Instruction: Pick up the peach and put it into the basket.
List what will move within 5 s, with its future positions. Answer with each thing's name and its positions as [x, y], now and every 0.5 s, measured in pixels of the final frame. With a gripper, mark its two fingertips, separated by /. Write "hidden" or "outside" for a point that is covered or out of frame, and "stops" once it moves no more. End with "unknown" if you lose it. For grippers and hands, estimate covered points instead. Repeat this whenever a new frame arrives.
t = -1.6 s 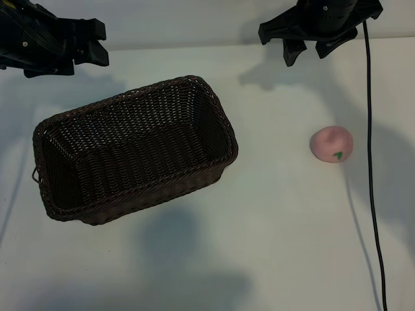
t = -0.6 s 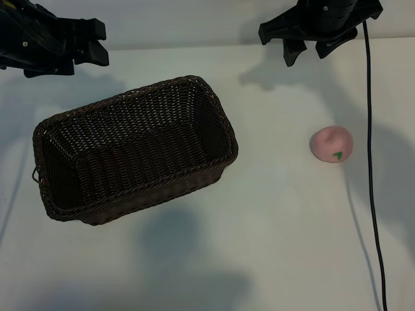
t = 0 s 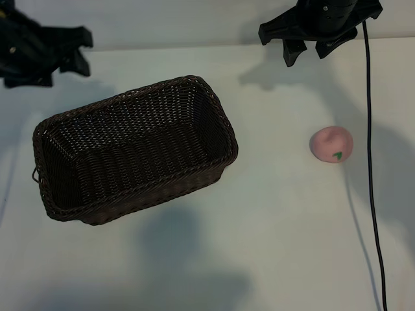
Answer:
dark brown wicker basket: [135, 150] [135, 150] [135, 150] [136, 149] [139, 149] [141, 148] [147, 142] [155, 132] [163, 122] [164, 111] [162, 100]
robot's left gripper: [57, 77]/[88, 69] [8, 148]/[43, 137] [17, 179]/[50, 167] [38, 185]/[69, 173] [52, 190]/[81, 179] [63, 186]/[72, 182] [73, 182]/[80, 179] [107, 173]/[112, 171] [99, 153]/[103, 151] [83, 134]/[88, 132] [89, 115]/[94, 113]

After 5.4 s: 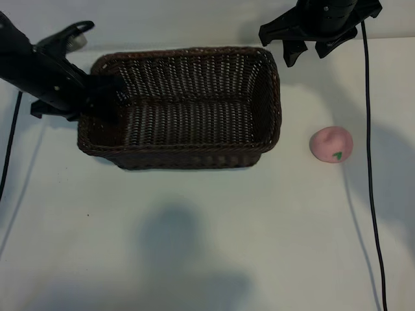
dark brown wicker basket: [181, 108] [181, 111] [183, 117] [185, 121] stops
robot's left gripper: [110, 119]/[115, 118] [112, 123]/[117, 122] [115, 129]/[119, 128] [111, 131]/[131, 125] [82, 123]/[111, 117] [70, 97]/[100, 90] [68, 94]/[99, 87] [67, 91]/[98, 83] stops
robot's right gripper: [289, 61]/[317, 53] [289, 61]/[317, 53] [289, 61]/[317, 53] [289, 61]/[317, 53] [289, 61]/[317, 53] [289, 61]/[317, 53] [289, 61]/[317, 53] [289, 61]/[317, 53] [294, 58]/[322, 52] [313, 58]/[342, 53] [330, 95]/[360, 89]

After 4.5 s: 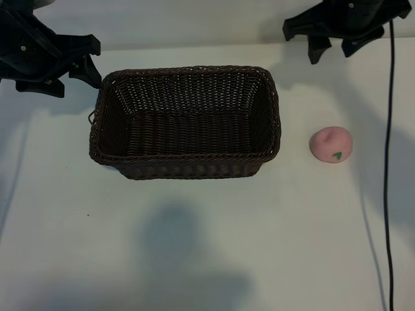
pink peach: [331, 144] [331, 144] [331, 144] [331, 144] [332, 145] [333, 146] [341, 130] [342, 105] [315, 92] [281, 96] [249, 100]
robot's right gripper: [314, 59]/[343, 53] [330, 97]/[360, 91] [320, 126]/[347, 122] [327, 133]/[353, 130] [325, 145]/[345, 143] [336, 147]/[338, 146] [345, 133]/[347, 132] [348, 100]/[351, 100] [320, 86]/[322, 85] [284, 91]/[286, 91] [248, 96]/[250, 96]

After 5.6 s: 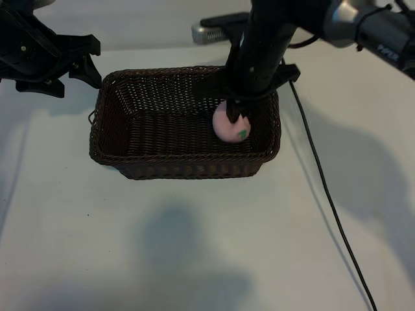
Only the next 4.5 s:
pink peach: [231, 122] [230, 126] [220, 141] stops
robot's right gripper: [231, 117]/[233, 117] [228, 124]/[230, 123] [212, 126]/[233, 121] [208, 91]/[233, 83] [242, 66]/[267, 61] [274, 55]/[300, 51] [305, 57]/[332, 52] [317, 74]/[344, 69] stops

